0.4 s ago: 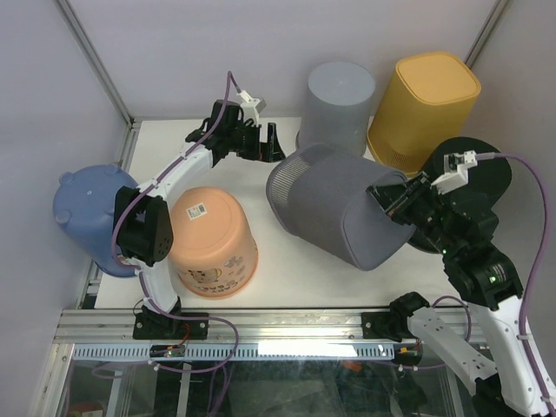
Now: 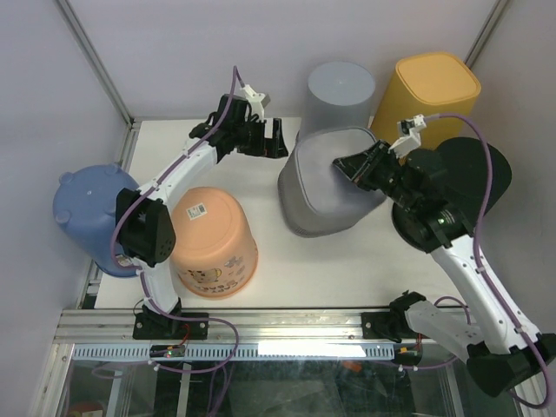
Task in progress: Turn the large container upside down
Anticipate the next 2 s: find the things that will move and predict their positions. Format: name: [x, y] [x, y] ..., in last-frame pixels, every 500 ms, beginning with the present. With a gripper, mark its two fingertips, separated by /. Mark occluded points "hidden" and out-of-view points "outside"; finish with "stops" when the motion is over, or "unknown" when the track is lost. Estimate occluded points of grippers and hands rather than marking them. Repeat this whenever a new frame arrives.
robot's left gripper: [263, 151]/[287, 153] [251, 115]/[279, 117] [232, 124]/[263, 126] [206, 140]/[240, 137] [198, 141]/[231, 137]
robot's right gripper: [335, 160]/[338, 161] [375, 150]/[396, 152] [397, 172]/[433, 180] [398, 159]/[435, 172] [401, 155]/[437, 169]

